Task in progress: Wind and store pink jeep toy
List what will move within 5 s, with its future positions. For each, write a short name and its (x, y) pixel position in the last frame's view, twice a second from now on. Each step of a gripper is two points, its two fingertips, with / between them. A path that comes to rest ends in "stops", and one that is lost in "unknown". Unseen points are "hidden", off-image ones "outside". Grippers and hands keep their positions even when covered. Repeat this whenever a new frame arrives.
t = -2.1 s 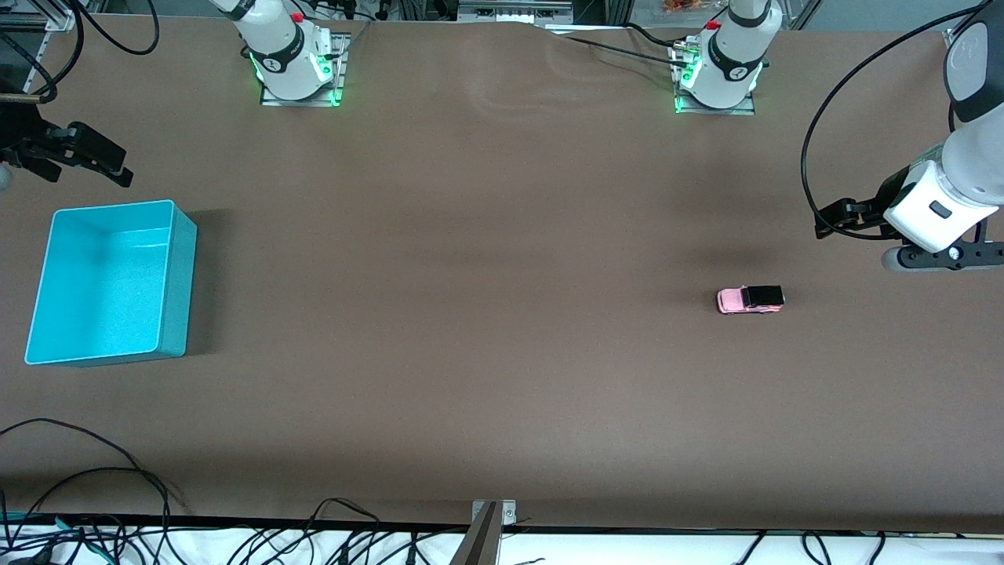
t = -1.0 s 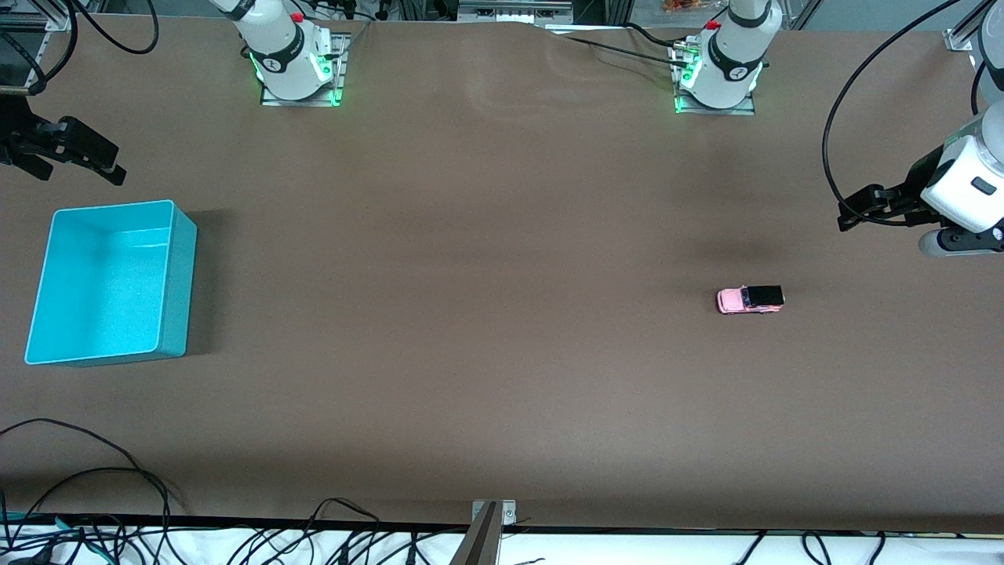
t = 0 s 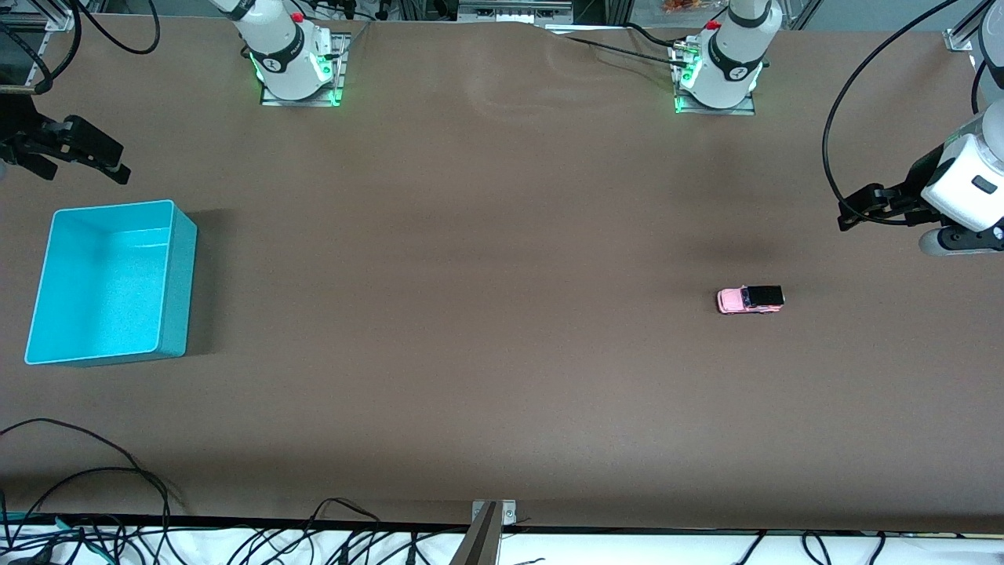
robot's left gripper: (843, 223)/(904, 219) (843, 223)/(904, 219) (845, 223)/(906, 219) (826, 235)/(884, 231) (807, 252)/(862, 249) (777, 281)/(825, 278) (752, 278)/(795, 275) (750, 263)/(790, 279) (759, 264)/(784, 298) (763, 274)/(778, 312) (757, 276)/(770, 314)

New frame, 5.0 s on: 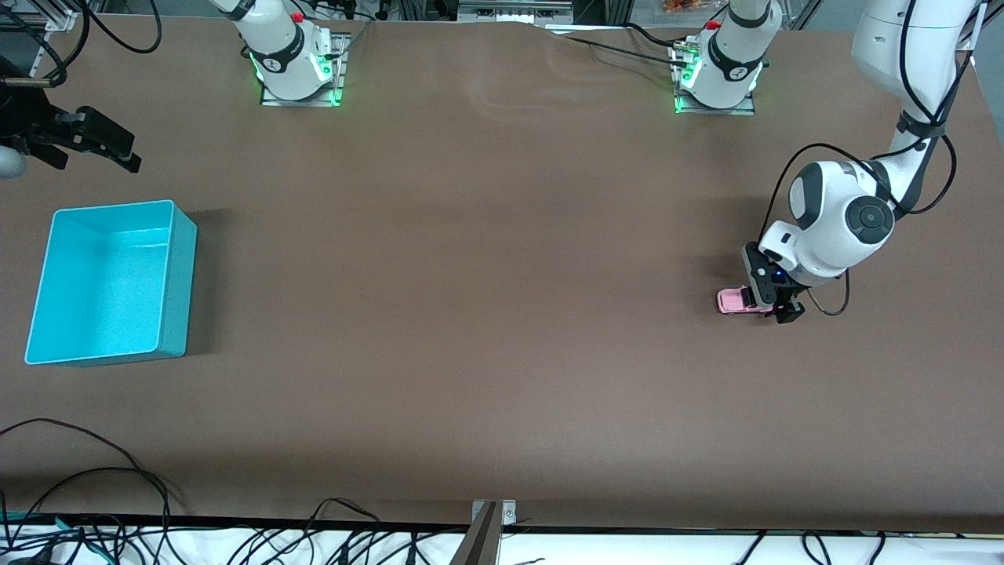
pink toy jeep: (750, 300) (750, 301) (740, 295) (726, 283) (719, 281) (728, 282) (748, 285) (772, 286) (796, 286) (811, 286) (811, 286)
robot's left gripper: (757, 276)/(770, 314) (759, 289)/(764, 309) (751, 285)/(755, 306) (737, 271)/(739, 292) (730, 271)/(732, 291) (737, 272)/(740, 292) (757, 273)/(761, 293) (780, 274)/(784, 294) (807, 274)/(811, 294) (823, 274)/(828, 294) (820, 272)/(825, 295)

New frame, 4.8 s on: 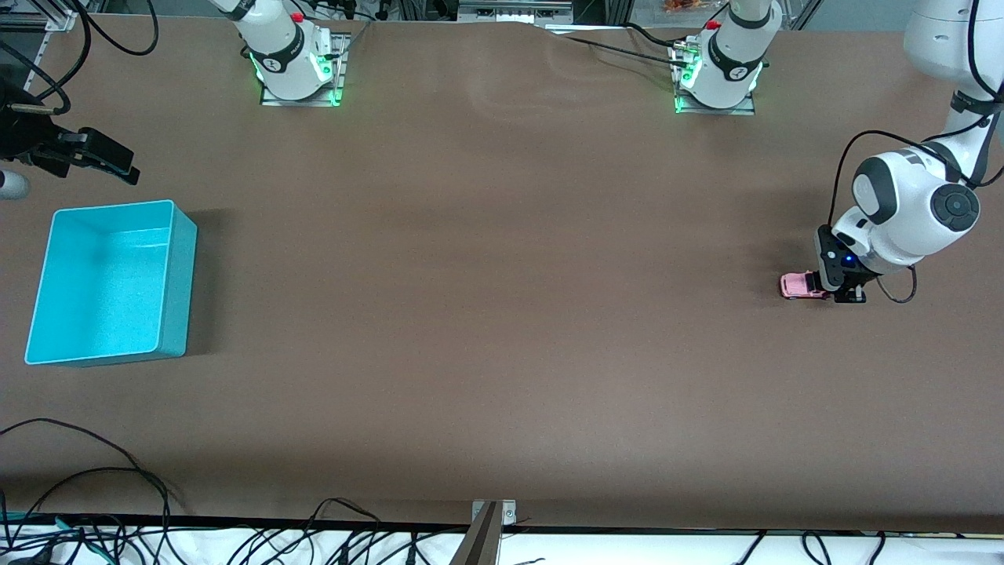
pink toy jeep: (814, 286) (805, 286) (759, 284) (680, 284) (572, 283) (445, 281) (327, 277) (242, 273) (221, 273) stops
robot's left gripper: (824, 274)/(828, 294) (817, 264)/(822, 302) (846, 266)/(850, 309) (865, 291)/(874, 336) (879, 291)/(891, 336) (882, 263)/(906, 311) (873, 226)/(921, 266) (869, 209)/(928, 236) (864, 184)/(929, 201) (845, 167)/(906, 175) (834, 166)/(898, 172)
robot's right gripper: (71, 174)/(135, 180) (71, 174)/(135, 180) (71, 174)/(135, 179) (71, 173)/(135, 179) (76, 174)/(139, 180) (91, 183)/(152, 188) (104, 191)/(163, 196) (133, 215)/(190, 215) (157, 238)/(210, 225) (185, 264)/(228, 236) (199, 274)/(226, 238)

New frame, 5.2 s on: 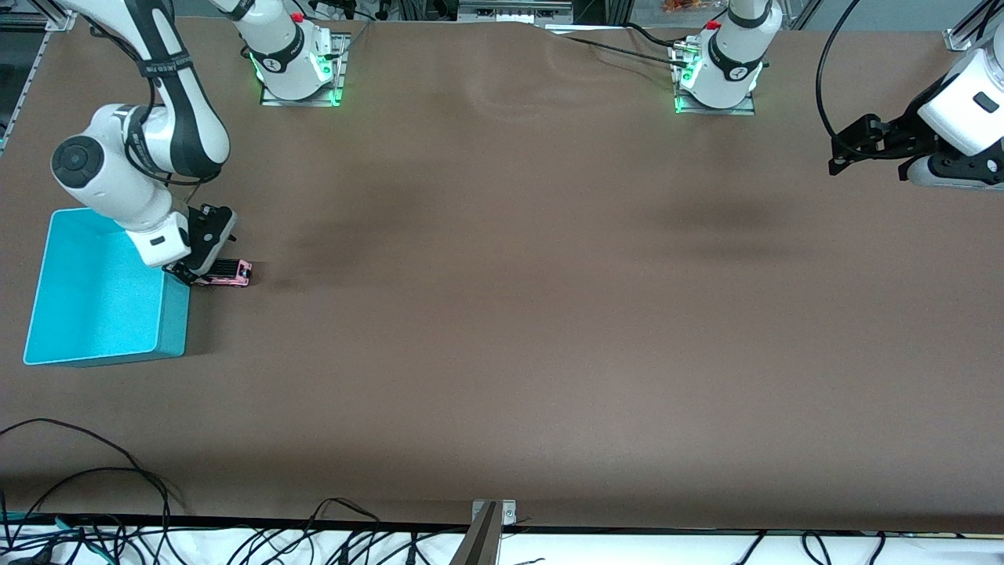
pink toy jeep: (221, 273) (221, 273) (221, 273) (212, 279) (171, 256) (126, 240) (131, 243) (136, 252) (137, 260) stops
robot's left gripper: (834, 169)/(898, 173) (832, 177)/(894, 179) (829, 183)/(890, 185) (836, 197)/(898, 199) (867, 199)/(930, 198) stops
robot's right gripper: (209, 280)/(231, 242) (213, 279)/(229, 242) (220, 286)/(231, 255) (211, 289)/(220, 268) (167, 270)/(176, 246) (116, 254)/(123, 231) (135, 254)/(141, 232) (143, 259)/(147, 238) (139, 271)/(144, 249) (115, 276)/(129, 238) (104, 259)/(138, 219)

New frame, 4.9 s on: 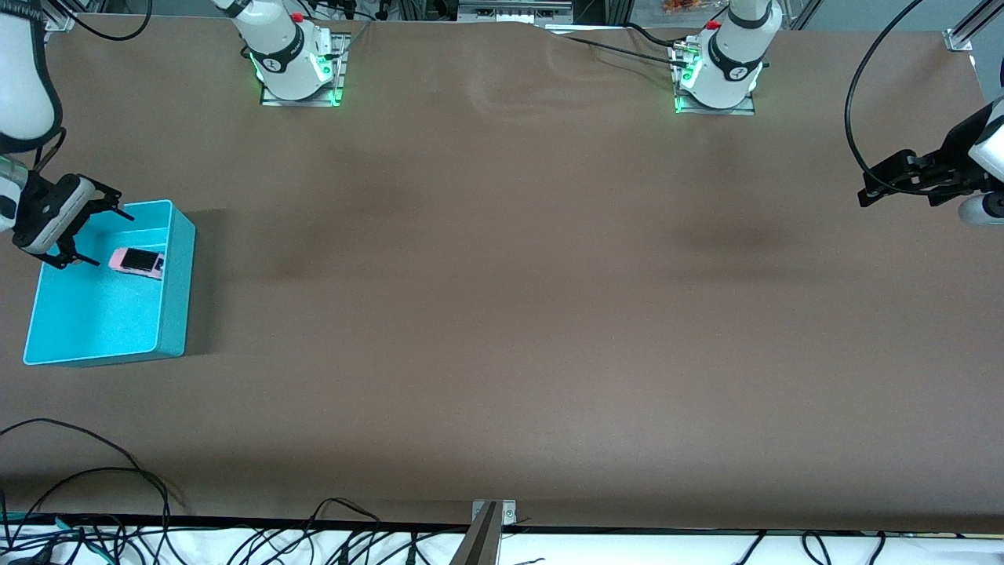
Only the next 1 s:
robot's right gripper: (101, 263)/(132, 222) (95, 237)/(141, 202) (57, 195)/(119, 183)

